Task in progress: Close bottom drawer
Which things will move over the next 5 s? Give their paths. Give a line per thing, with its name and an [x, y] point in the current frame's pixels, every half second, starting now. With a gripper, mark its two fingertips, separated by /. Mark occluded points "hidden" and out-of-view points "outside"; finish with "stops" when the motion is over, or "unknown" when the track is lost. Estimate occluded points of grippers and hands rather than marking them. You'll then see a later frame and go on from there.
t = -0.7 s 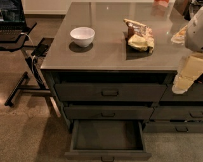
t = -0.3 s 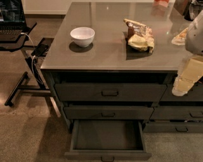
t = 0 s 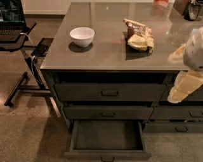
robot gripper: [169, 59]/[171, 100] [161, 93]/[161, 107] [160, 101]/[160, 105] [160, 101]/[160, 105] [158, 105]/[158, 108] [146, 118]/[146, 121] [139, 127]/[139, 129] [136, 131]/[136, 133] [135, 131]/[135, 133] [135, 131]/[136, 133] [136, 133]/[136, 135]

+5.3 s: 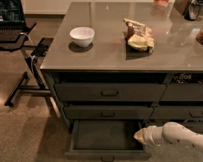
robot gripper: [134, 135]/[135, 137] [134, 145]/[134, 146] [134, 150]/[134, 152] [134, 153]/[134, 155] [134, 156]/[134, 158] [131, 160]/[132, 161] [129, 161]/[130, 161] [128, 161]/[129, 161] [128, 161]/[128, 161] [127, 157]/[128, 158] [127, 153]/[127, 154]

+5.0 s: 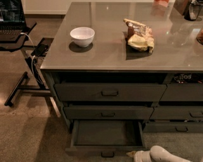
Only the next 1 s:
dark gray drawer: [108, 137] [108, 131] [108, 125]
robot gripper: [127, 153]/[127, 154] [124, 147]/[125, 148] [122, 140]/[122, 142]

